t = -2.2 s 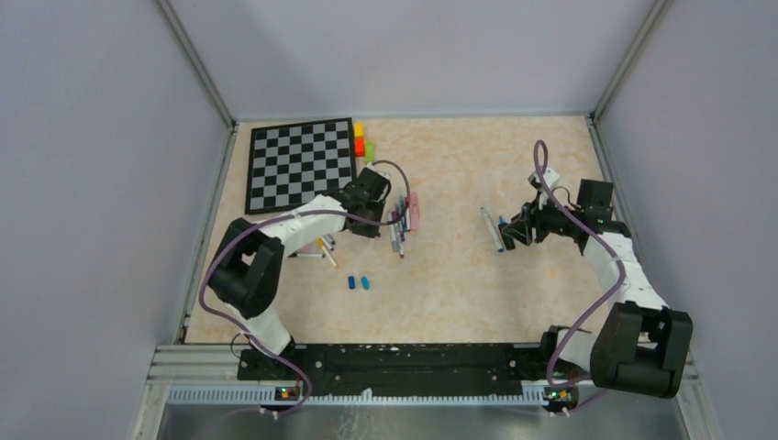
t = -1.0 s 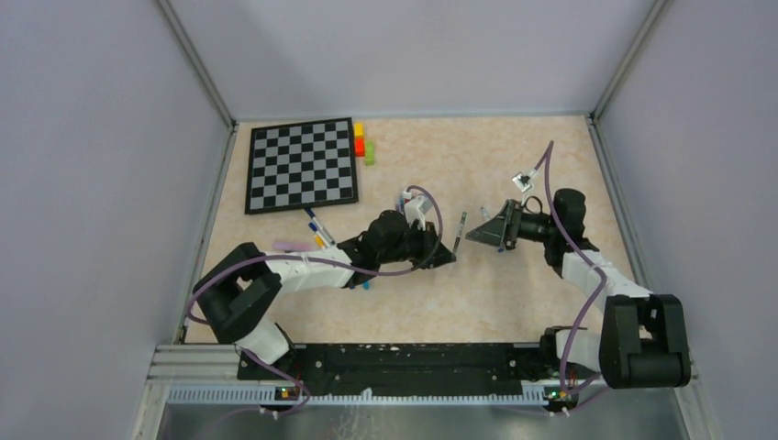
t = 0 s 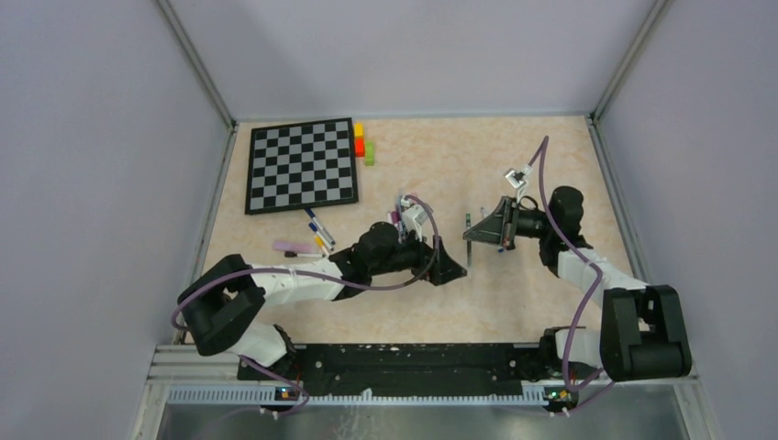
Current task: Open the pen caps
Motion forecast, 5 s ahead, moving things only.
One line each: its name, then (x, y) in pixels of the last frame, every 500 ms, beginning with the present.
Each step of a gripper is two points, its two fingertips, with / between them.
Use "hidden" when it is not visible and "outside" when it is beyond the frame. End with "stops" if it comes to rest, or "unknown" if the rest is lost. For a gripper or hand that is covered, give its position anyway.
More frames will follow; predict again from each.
thin green pen: (468, 241) (470, 239) (470, 235) (470, 235) (466, 235) (450, 240) (453, 260) (466, 274) (468, 285) (467, 291) (458, 274)
clear pen cap: (469, 260) hidden hidden hidden hidden (446, 258) (441, 273) hidden hidden (450, 301) (439, 271)
robot's left gripper: (447, 260)/(466, 271) (450, 266)/(464, 279) (467, 252)/(481, 258) (470, 257)/(480, 260) (474, 262)/(476, 262) (447, 264)/(448, 265) (445, 293)/(446, 293) (457, 302)/(458, 303) (459, 306)/(460, 306) (437, 279)/(450, 290) (435, 262)/(445, 270)
robot's right gripper: (463, 234)/(463, 234) (463, 235)/(463, 235) (465, 231)/(465, 231) (465, 230)/(465, 230) (465, 231)/(466, 231) (467, 245)/(473, 225) (479, 279)/(476, 246) (472, 284)/(462, 264) (469, 280)/(468, 280) (469, 289)/(469, 288) (457, 276)/(457, 275)

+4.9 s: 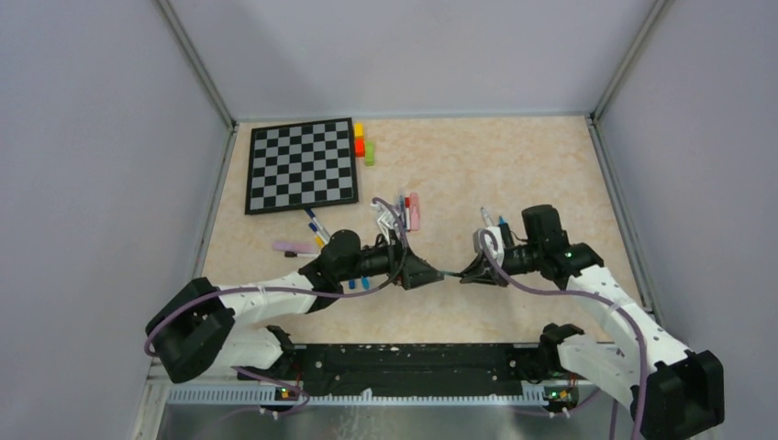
thin green pen: (459, 275) (456, 270) (456, 270) (463, 264) (495, 226) (518, 229) stops
robot's left gripper: (432, 266)/(443, 275) (440, 258)/(443, 261) (438, 259)/(438, 259) (384, 205)/(384, 205) (382, 245)/(382, 245) (381, 258)/(381, 258) (380, 264)/(381, 264) (381, 271)/(382, 271) (386, 282)/(387, 283) (379, 282)/(382, 283) (375, 278)/(384, 281)
robot's right gripper: (459, 277)/(459, 276) (454, 272)/(454, 271) (454, 272)/(454, 271) (457, 274)/(457, 273) (496, 230)/(497, 229) (517, 231)/(518, 231) (513, 233)/(519, 232) (509, 234)/(520, 233) (507, 231)/(524, 225) (512, 225)/(529, 217) (510, 229)/(527, 219)

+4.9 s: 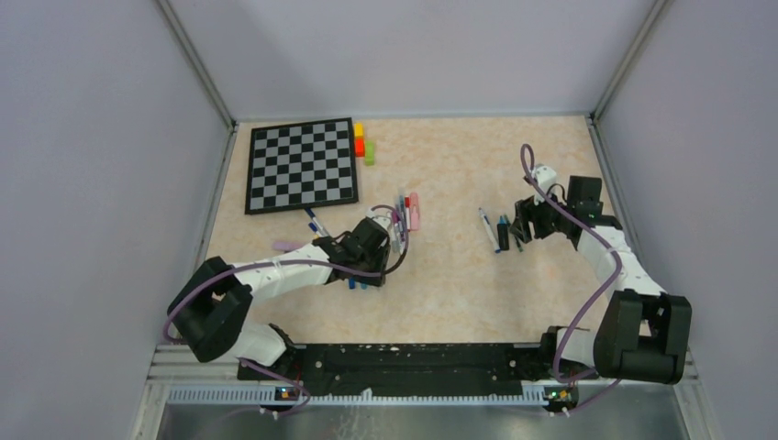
short white marker: (393, 232) (393, 232) (393, 232) (392, 232) (389, 232) (384, 230) (381, 231) (406, 247) (448, 274) (462, 285) (474, 296)
grey marker cap: (395, 247) (395, 247) (395, 247) (394, 246) (390, 246) (383, 243) (378, 244) (400, 261) (437, 287) (449, 296) (461, 304)
robot's left gripper: (374, 279)/(384, 281) (370, 251)/(401, 258) (373, 231)/(398, 228) (379, 232)/(395, 230) (384, 235)/(394, 234) (382, 231)/(384, 231) (373, 230)/(373, 230) (406, 247)/(406, 247) (457, 278)/(457, 278) (468, 295)/(468, 295) (472, 299)/(472, 299)
robot's right gripper: (511, 229)/(528, 219) (510, 229)/(527, 217) (509, 229)/(526, 216) (509, 229)/(526, 216) (509, 229)/(526, 216) (509, 229)/(526, 216) (496, 244)/(506, 222) (484, 279)/(485, 249) (480, 294)/(476, 267) (477, 299)/(471, 284) (474, 292)/(473, 290)

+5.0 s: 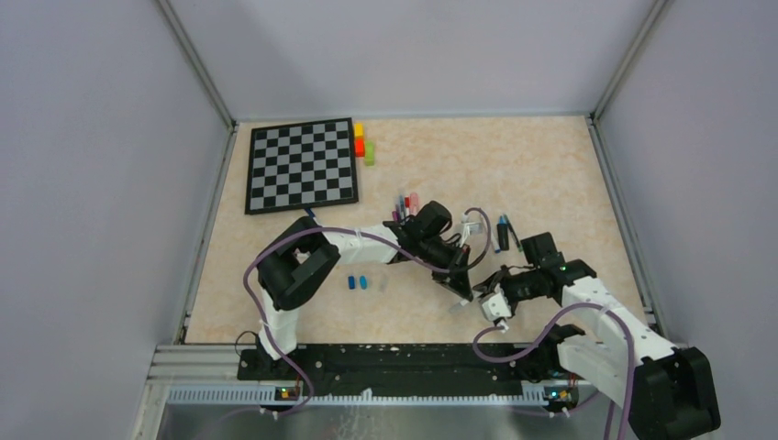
short white marker: (474, 295) (472, 303) (468, 274) (460, 254) (462, 256) (462, 257) (462, 259) (472, 239) (520, 218) (525, 223) (521, 234)
grey marker cap: (461, 304) (458, 311) (452, 273) (448, 246) (445, 240) (427, 216) (410, 192) (403, 197) hidden hidden hidden
robot's left gripper: (472, 299)/(472, 299) (453, 283)/(463, 286) (410, 246)/(426, 262) (422, 246)/(436, 261) (451, 238)/(455, 242) (454, 240)/(454, 240) (417, 197)/(417, 197) (403, 194)/(403, 194) (391, 250)/(391, 250) (385, 264)/(385, 264) (385, 267)/(385, 267)
robot's right gripper: (474, 293)/(472, 289) (477, 296)/(476, 294) (472, 277)/(472, 274) (463, 266)/(463, 265) (463, 266)/(462, 264) (462, 264)/(462, 263) (461, 268)/(461, 266) (474, 252)/(475, 250) (520, 227)/(522, 227) (527, 235)/(528, 235) (523, 238)/(526, 238)

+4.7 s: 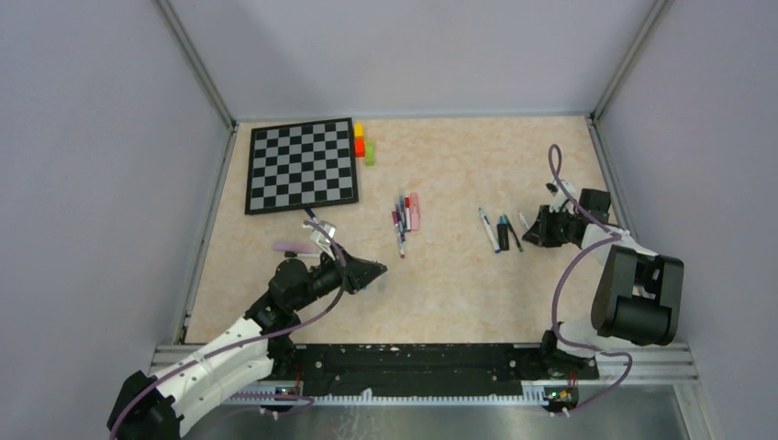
short white marker: (526, 226) (517, 239) stops
pink highlighter: (415, 212) (415, 212) (415, 212) (415, 212) (415, 212) (415, 212) (415, 212) (415, 212) (415, 212) (419, 212) (431, 212)
robot's left gripper: (385, 266)/(385, 266) (387, 271)/(388, 272) (396, 281)/(396, 281) (396, 287)/(397, 287) (392, 286)/(396, 288) (388, 286)/(395, 289) (381, 253)/(410, 263) (382, 234)/(406, 235) (389, 242)/(401, 243) (391, 244)/(400, 245) (388, 242)/(388, 242)
robot's right gripper: (526, 237)/(527, 237) (520, 242)/(525, 241) (519, 238)/(526, 238) (528, 229)/(538, 226) stops

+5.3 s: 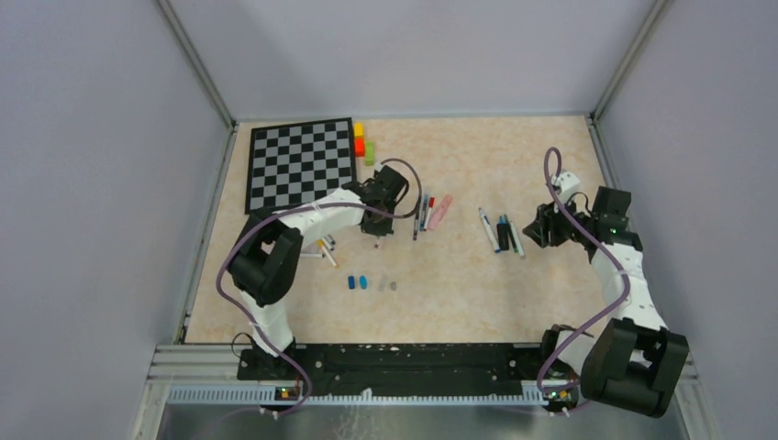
long white marker with purple tip: (382, 226) (409, 222) (451, 238) (476, 236) (482, 240) (487, 243) (486, 257) (486, 260) (489, 258) (506, 241) (520, 226)
purple marker cap: hidden (412, 199) (454, 215) (479, 213) (483, 217) (487, 221) (481, 237) (481, 239) (476, 237) (435, 230) (400, 224)
robot's left gripper: (380, 234)/(380, 234) (406, 235)/(406, 235) (452, 253)/(452, 253) (478, 251)/(478, 251) (490, 254)/(490, 254) (460, 247)/(477, 265) (451, 235)/(468, 259) (485, 238)/(492, 244) (482, 233)/(482, 233) (423, 147)/(423, 147) (398, 226)/(398, 226)
robot's right gripper: (525, 229)/(535, 223) (501, 235)/(507, 226) (493, 234)/(497, 227) (487, 234)/(489, 230) (483, 236)/(483, 236) (481, 242)/(482, 241) (480, 258)/(480, 257) (479, 262)/(479, 261) (479, 257)/(479, 256) (480, 253)/(481, 253) (520, 225)/(521, 225)

